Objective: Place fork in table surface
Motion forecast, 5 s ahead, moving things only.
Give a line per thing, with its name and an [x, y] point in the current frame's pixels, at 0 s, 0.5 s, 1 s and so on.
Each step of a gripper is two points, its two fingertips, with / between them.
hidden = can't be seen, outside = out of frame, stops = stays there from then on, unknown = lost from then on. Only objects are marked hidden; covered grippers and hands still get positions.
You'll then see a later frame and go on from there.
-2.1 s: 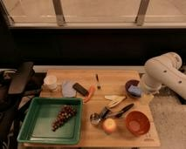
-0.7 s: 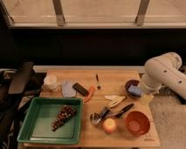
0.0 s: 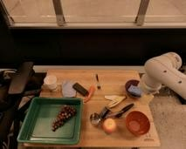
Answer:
robot's right gripper: [143, 105]/[139, 87] [133, 96]/[128, 80] [110, 90]/[111, 76] [101, 89]/[105, 76] [100, 89]/[105, 77] [96, 88]/[101, 79] [94, 86]/[102, 78] [93, 84]/[101, 76] [93, 84]/[101, 76] [91, 84]/[100, 76] [91, 82]/[101, 75]

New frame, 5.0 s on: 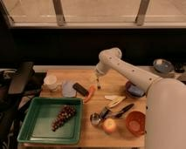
black-handled fork: [98, 82] [98, 82] [98, 82] [98, 82] [98, 82] [98, 82] [98, 82] [97, 82] [95, 81] [94, 74] [95, 74]
robot's right gripper: [91, 82]/[101, 75] [92, 81]/[102, 75] [91, 81]/[102, 76] [92, 81]/[103, 76] [92, 84]/[102, 78] [93, 84]/[100, 81] [97, 83]/[97, 82] [96, 83]/[97, 83] [95, 81]/[95, 81] [93, 75]/[94, 74] [93, 74]/[94, 74]

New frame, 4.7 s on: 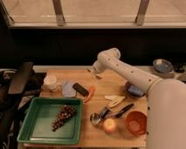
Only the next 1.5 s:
black-handled fork: [94, 74] [95, 74] [97, 78] [98, 81]
robot's right gripper: [93, 74]/[94, 74] [94, 75]/[95, 74] [96, 78]/[97, 78] [96, 82]/[100, 80]

